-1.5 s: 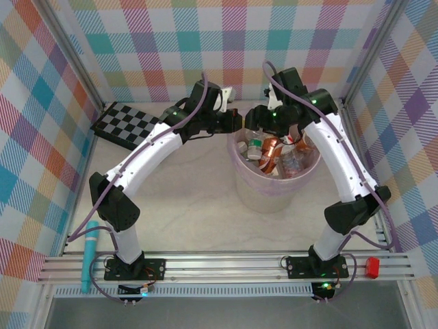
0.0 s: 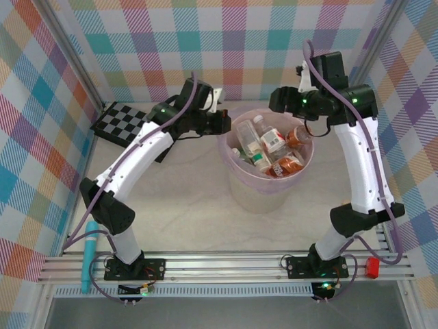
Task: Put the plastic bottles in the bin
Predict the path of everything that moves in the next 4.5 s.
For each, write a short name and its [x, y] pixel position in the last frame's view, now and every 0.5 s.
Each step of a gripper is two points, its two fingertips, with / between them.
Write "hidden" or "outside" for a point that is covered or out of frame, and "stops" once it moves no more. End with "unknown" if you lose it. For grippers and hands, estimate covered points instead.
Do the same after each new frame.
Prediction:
translucent bin with purple liner: [264, 159] [243, 156] [232, 154] stops
robot's left gripper: [229, 125]/[229, 125] [195, 126]/[195, 126] [177, 117]/[201, 114] [114, 135]/[143, 129] [113, 170]/[138, 163] [120, 170]/[143, 163] [121, 166]/[144, 160] [128, 167]/[151, 161] [134, 164]/[157, 160] [134, 163]/[157, 159]
robot's right gripper: [274, 103]/[294, 107] [298, 119]/[319, 128] [300, 137]/[323, 146] [294, 156]/[317, 163] [293, 165]/[315, 170] [294, 157]/[316, 161] [293, 157]/[316, 159] stops

